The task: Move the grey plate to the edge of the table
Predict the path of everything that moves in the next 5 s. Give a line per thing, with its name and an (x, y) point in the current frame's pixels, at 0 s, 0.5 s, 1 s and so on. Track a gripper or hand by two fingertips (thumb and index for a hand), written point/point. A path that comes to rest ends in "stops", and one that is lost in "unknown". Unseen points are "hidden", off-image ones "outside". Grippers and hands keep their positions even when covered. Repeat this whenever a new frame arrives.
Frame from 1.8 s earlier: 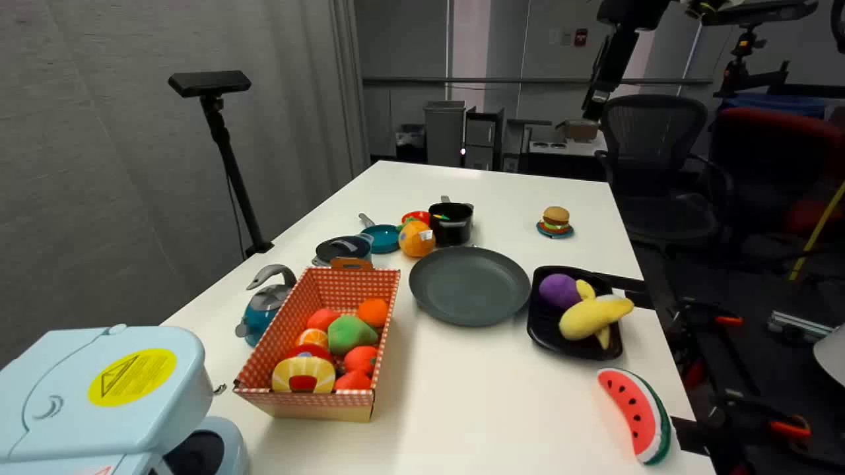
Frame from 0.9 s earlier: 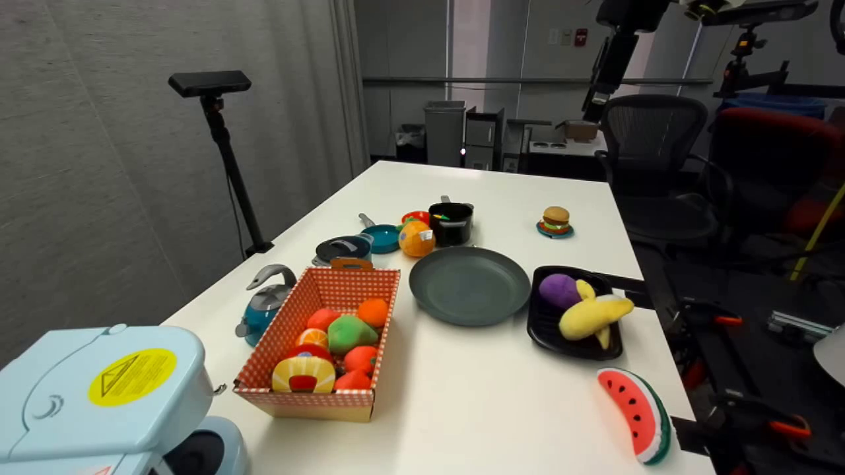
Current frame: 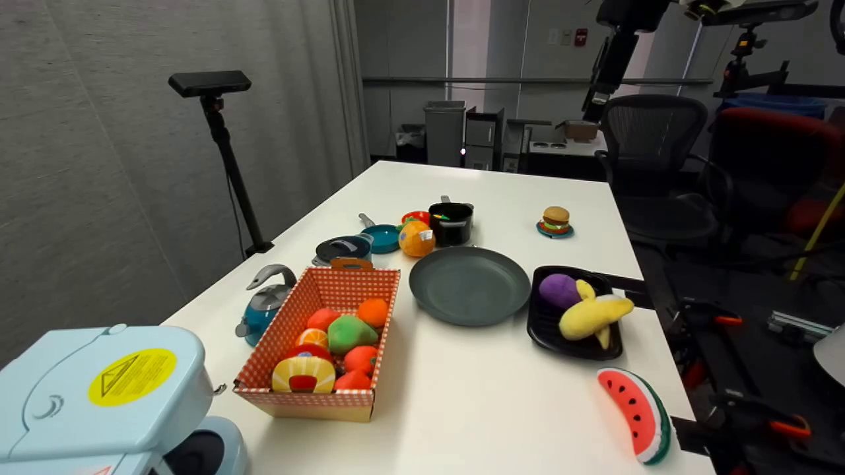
operator's hand: outside outside outside outside outside outside (825, 152)/(804, 182) (814, 147)/(792, 177) (797, 144)/(774, 172) (786, 150)/(764, 176) (780, 161)/(759, 186)
gripper: (588, 111)/(590, 121) (588, 111)/(590, 121) (589, 113)/(591, 123) (593, 132)/(606, 145) (587, 166)/(612, 184) (573, 205)/(605, 228) (580, 260)/(614, 286) (551, 283)/(581, 311) (517, 287)/(540, 316) (493, 286)/(510, 317) (493, 298)/(509, 329)

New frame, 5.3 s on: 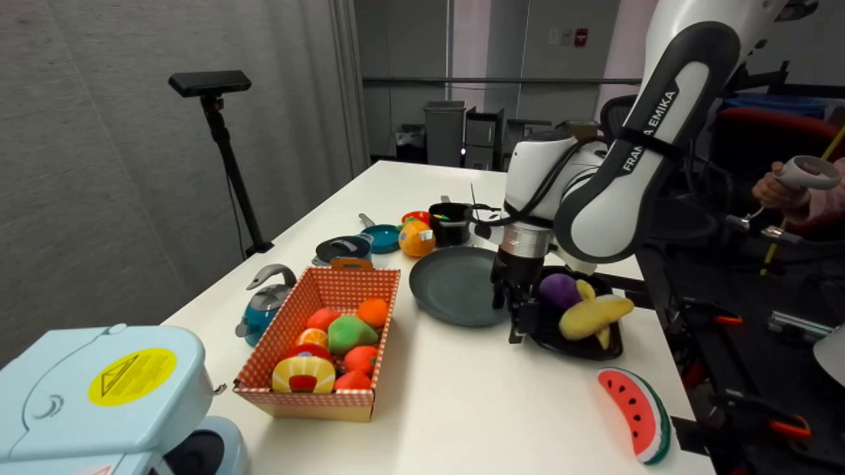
grey plate: (470, 286) (469, 291) (468, 296) (468, 315) (469, 343) (479, 370) (525, 395) (570, 420) (602, 423) (629, 421) (644, 417)
plush watermelon slice: (638, 414) (638, 414) (638, 414) (638, 414) (638, 414) (639, 414) (648, 412) (657, 409) (669, 396) (683, 380) (691, 371)
operator's hand: (776, 166)/(757, 191) (793, 171)/(771, 196) (810, 175)/(786, 201) (823, 183)/(801, 208) (831, 194)/(815, 216) (838, 202)/(826, 222) outside outside outside outside outside
gripper: (497, 308)/(513, 340) (493, 315)/(509, 348) (493, 328)/(512, 363) (503, 344)/(527, 381) (519, 366)/(551, 407) (538, 385)/(577, 429) (564, 395)/(609, 439) (595, 384)/(642, 424) (608, 370)/(657, 405) (615, 364)/(665, 397) (614, 348)/(662, 379)

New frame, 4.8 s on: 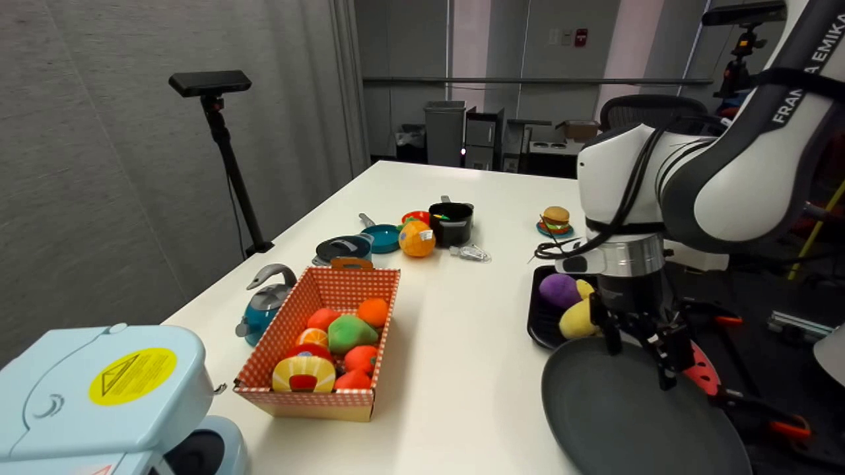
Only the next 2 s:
gripper: (616, 354)/(665, 385) (614, 348)/(662, 379) (614, 348)/(662, 379) (612, 348)/(660, 379) (605, 339)/(653, 369)

